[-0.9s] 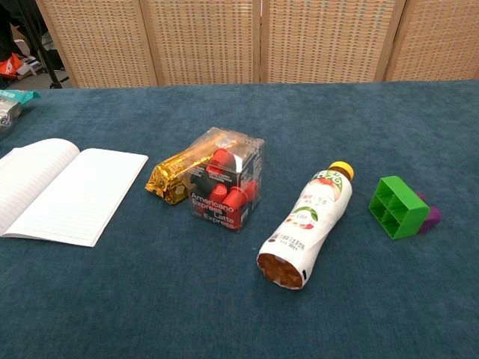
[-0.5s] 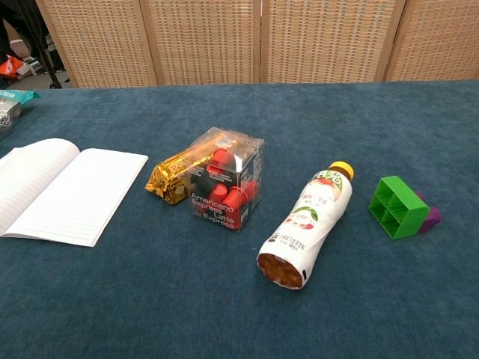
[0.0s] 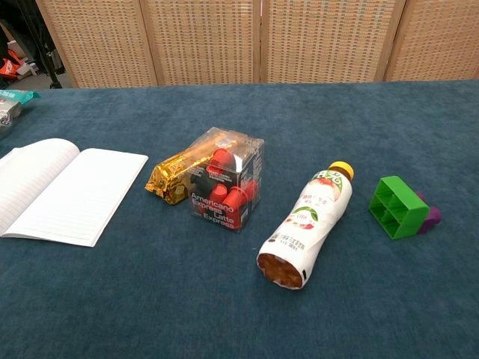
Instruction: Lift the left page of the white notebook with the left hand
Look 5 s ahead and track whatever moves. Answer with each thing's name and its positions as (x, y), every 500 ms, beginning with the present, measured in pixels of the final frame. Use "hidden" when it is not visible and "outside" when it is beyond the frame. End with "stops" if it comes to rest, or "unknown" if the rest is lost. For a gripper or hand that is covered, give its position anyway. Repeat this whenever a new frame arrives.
white lined notebook: (49, 191) (49, 191) (49, 191) (49, 191) (49, 191) (49, 191) (49, 191) (51, 189) (58, 176) (62, 163) (80, 169)

